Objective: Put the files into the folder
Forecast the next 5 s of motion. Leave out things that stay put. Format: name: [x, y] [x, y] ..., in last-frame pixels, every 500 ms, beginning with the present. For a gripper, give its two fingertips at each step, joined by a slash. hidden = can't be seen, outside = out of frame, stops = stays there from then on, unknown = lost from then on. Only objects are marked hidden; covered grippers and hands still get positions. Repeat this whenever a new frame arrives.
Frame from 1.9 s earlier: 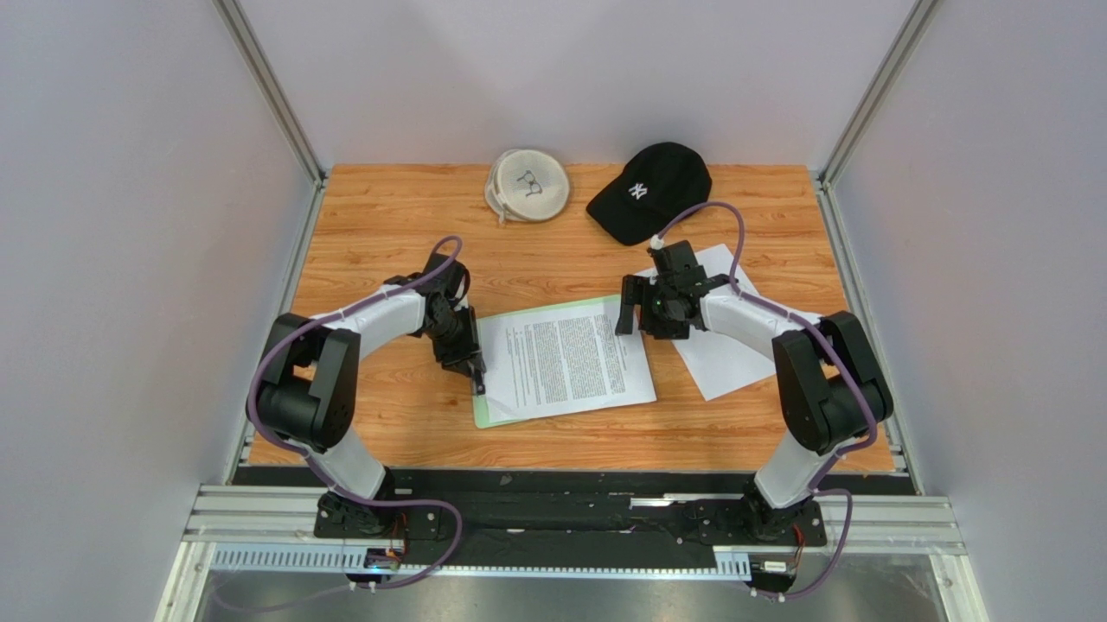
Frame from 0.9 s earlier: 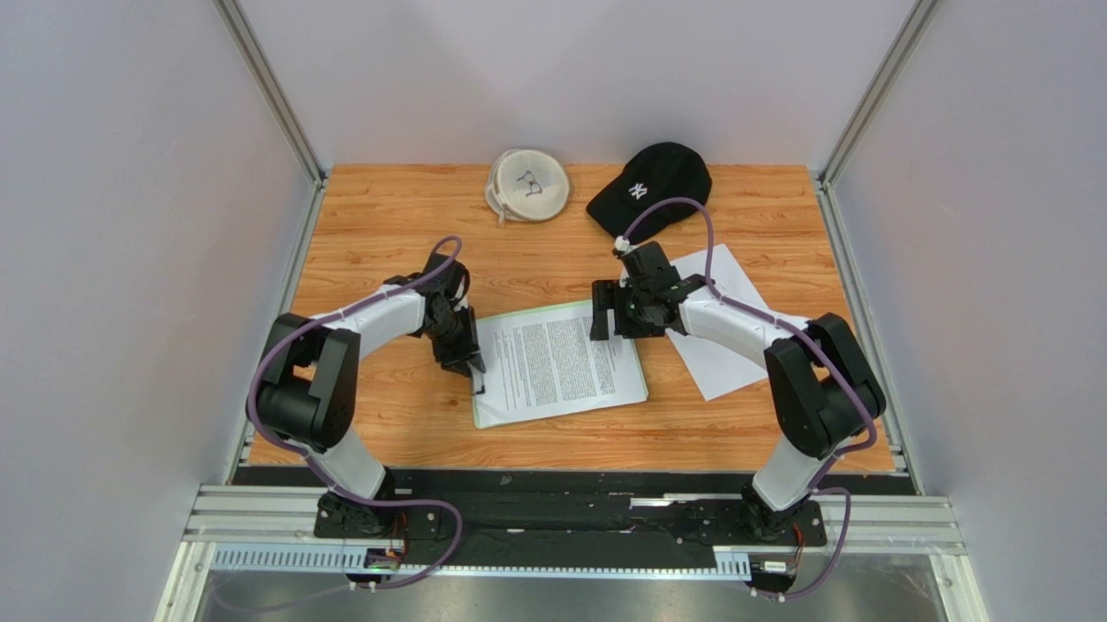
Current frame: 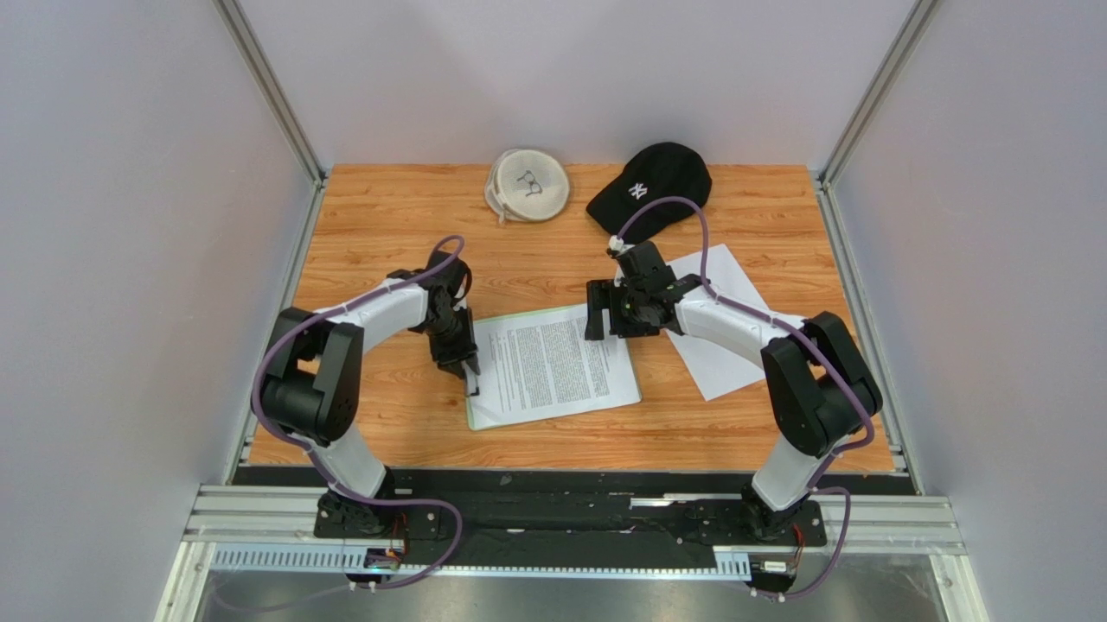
light green clipboard: [552, 366] [526, 368] stops
printed paper sheet: [553, 366] [529, 368] stops
blank white paper sheet: [720, 321] [720, 321] [720, 321] [720, 321] [720, 321] [718, 317] [715, 310] [705, 303] [693, 304] stops
robot's left gripper: [467, 374]/[476, 372] [436, 373]/[477, 366] [561, 272]/[591, 273] [698, 304]/[717, 302] [687, 314]/[704, 307] [689, 317]/[705, 309] [689, 318]/[705, 311] [689, 324]/[705, 316] stops
robot's right gripper: [587, 337]/[623, 334] [596, 329]/[633, 328] [719, 319]/[754, 342] [719, 364]/[744, 399] [710, 369]/[730, 403] [700, 351]/[716, 383] [701, 328]/[722, 363] [704, 311]/[729, 339] [691, 302]/[721, 323] [686, 309]/[724, 324] [693, 324]/[723, 341]

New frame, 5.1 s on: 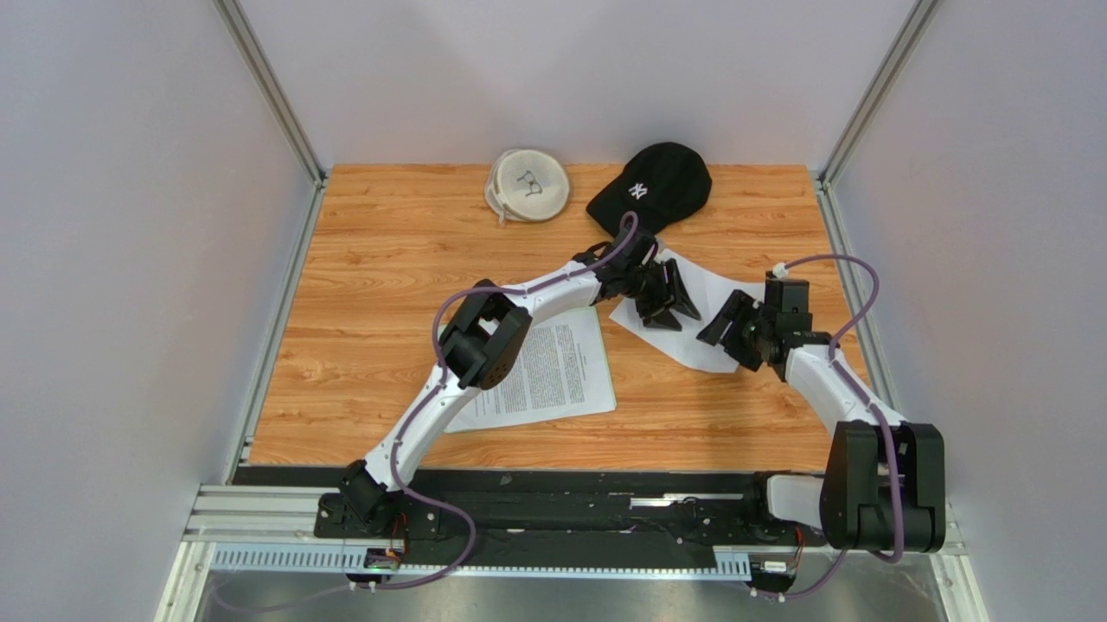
light green clipboard: [526, 368] [526, 368] [526, 368] [526, 368] [526, 368] [526, 368] [526, 368] [526, 368] [536, 370] [557, 373] [560, 373]
printed paper sheet: [529, 368] [529, 368] [529, 368] [529, 368] [529, 368] [529, 368] [529, 368] [529, 368] [539, 370] [561, 373] [564, 373]
blank white paper sheet: [695, 313] [687, 310] [629, 280] [528, 301] [540, 346] [542, 357] [541, 358] [541, 358] [546, 358] [568, 344] [571, 346]
robot's left gripper: [680, 327]/[698, 317] [664, 315]/[693, 306] [439, 261]/[473, 251] [407, 352]/[438, 339] [424, 359]/[447, 355] [435, 365]/[458, 363] [439, 366]/[456, 365] [438, 373]/[457, 372] [452, 374]/[462, 373] [474, 371]/[488, 370] [476, 373]/[490, 373]
robot's right gripper: [700, 336]/[723, 351] [731, 342]/[731, 342] [586, 272]/[586, 271] [570, 321]/[570, 321] [596, 359]/[596, 359] [594, 363]/[595, 363] [593, 361]/[593, 361] [593, 362]/[593, 362] [598, 362]/[598, 362] [620, 357]/[620, 357] [623, 354]/[623, 354]

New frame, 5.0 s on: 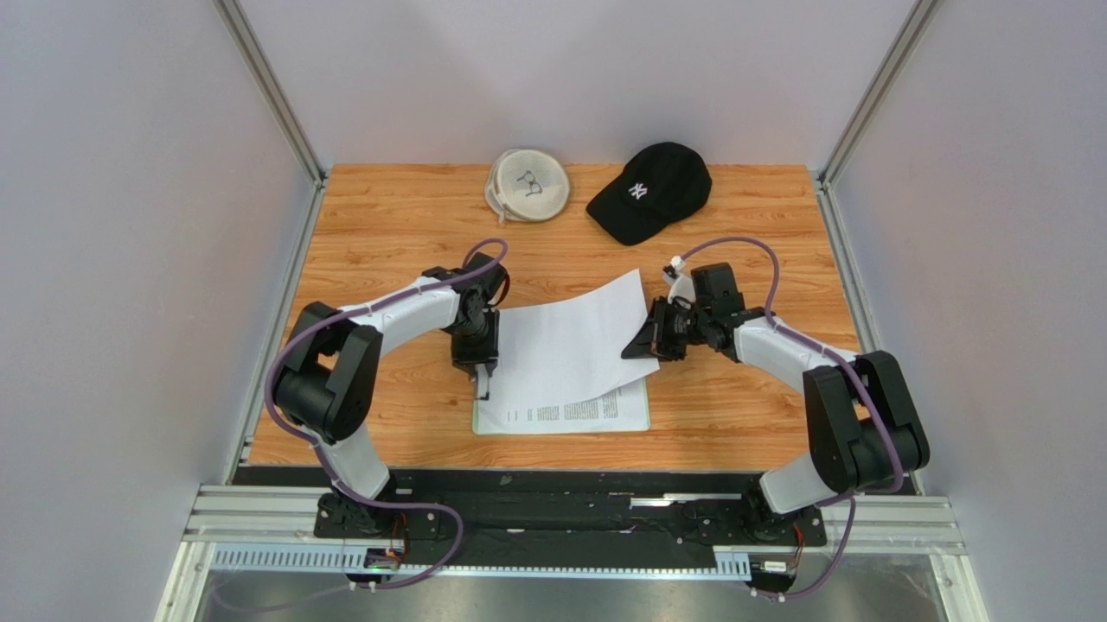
light green clipboard: [560, 373] [560, 373] [562, 373] [575, 375] [588, 375] stops
printed paper sheet: [564, 373] [564, 373] [565, 373] [578, 375] [592, 375] stops
blank white paper sheet: [571, 346] [573, 349] [573, 355] [575, 373] [585, 377] [584, 377] [581, 373] [582, 369] [584, 365] stops
robot's left gripper: [476, 373]/[490, 373] [475, 376]/[492, 376] [481, 377]/[490, 376] [493, 377]/[502, 375] stops
robot's right gripper: [623, 354]/[623, 354] [625, 359]/[625, 359] [623, 365]/[623, 365] [619, 382]/[620, 382] [635, 382]/[635, 382] [617, 381]/[618, 381] [606, 362]/[631, 364] [621, 359]/[653, 364] [631, 363]/[633, 364] [629, 366]/[630, 367] [618, 358]/[649, 361]

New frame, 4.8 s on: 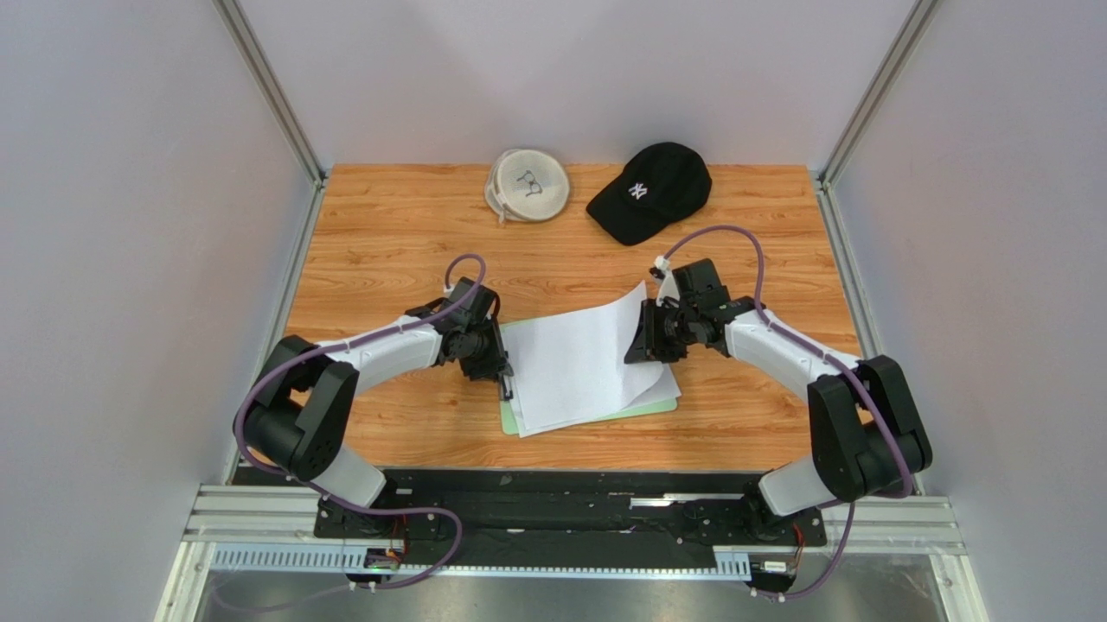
robot's right gripper: [625, 360]/[632, 361] [639, 357]/[685, 361] [584, 355]/[612, 353] [552, 367]/[562, 366] [550, 366]/[557, 366] [544, 366]/[549, 366] [546, 375]/[551, 375] [542, 375]/[548, 374] [536, 370]/[544, 368] [586, 304]/[629, 305] [649, 323]/[695, 331]

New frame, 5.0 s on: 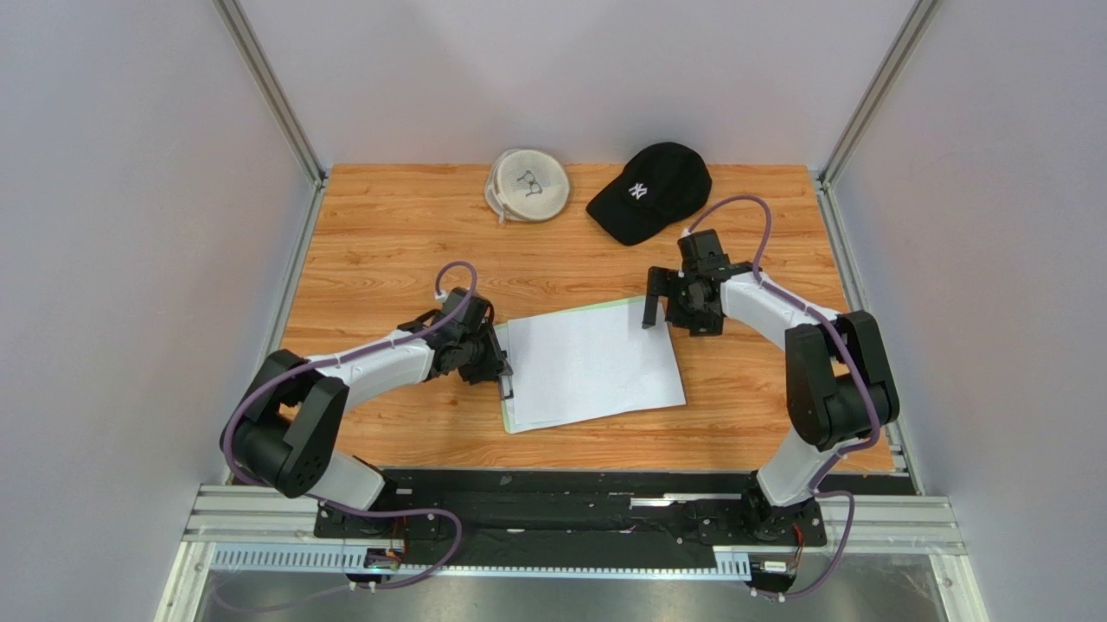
light green clipboard: [588, 365] [585, 359] [582, 359] [574, 370] [566, 376] [561, 375] [560, 375] [567, 364] [590, 343] stops
blank white paper sheet: [592, 366] [586, 359] [584, 359] [578, 370] [569, 376] [564, 375] [564, 375] [569, 364] [591, 345] stops
robot's left gripper: [499, 375]/[507, 371] [498, 375]/[507, 372] [496, 375]/[505, 372] [490, 377]/[499, 374] [461, 358]/[499, 349] [396, 347]/[433, 335] [391, 362]/[429, 350] [387, 356]/[426, 344] [394, 352]/[433, 338] [484, 369]/[500, 364] [489, 361]/[505, 356]
robot's right gripper: [645, 325]/[690, 332] [611, 320]/[655, 319] [607, 318]/[650, 316] [607, 312]/[650, 309] [602, 346]/[647, 340] [531, 441]/[552, 425] [489, 459]/[504, 446] [470, 406]/[485, 397] [495, 316]/[526, 311] [639, 294]/[679, 302] [629, 335]/[669, 342]

